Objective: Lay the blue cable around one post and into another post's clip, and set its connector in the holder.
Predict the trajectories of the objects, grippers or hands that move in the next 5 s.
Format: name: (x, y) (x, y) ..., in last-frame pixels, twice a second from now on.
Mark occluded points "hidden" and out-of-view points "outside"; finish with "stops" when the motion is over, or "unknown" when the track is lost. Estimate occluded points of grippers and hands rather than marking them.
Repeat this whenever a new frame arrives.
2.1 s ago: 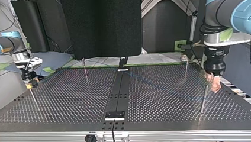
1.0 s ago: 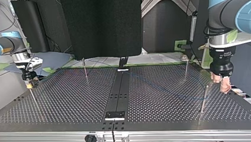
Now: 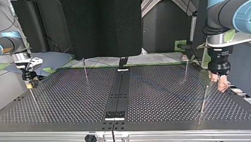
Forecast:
robot's left gripper: (218, 78) (211, 78) (188, 70) (169, 64) (159, 55) (149, 41) (143, 30) (135, 27) (129, 27) (127, 30) (129, 34)

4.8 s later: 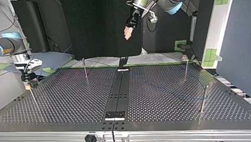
robot's left gripper: (128, 32) (128, 35) (128, 36) (127, 36) (127, 36) (127, 36) (127, 36) (130, 38) (142, 39) (148, 43) (148, 44)

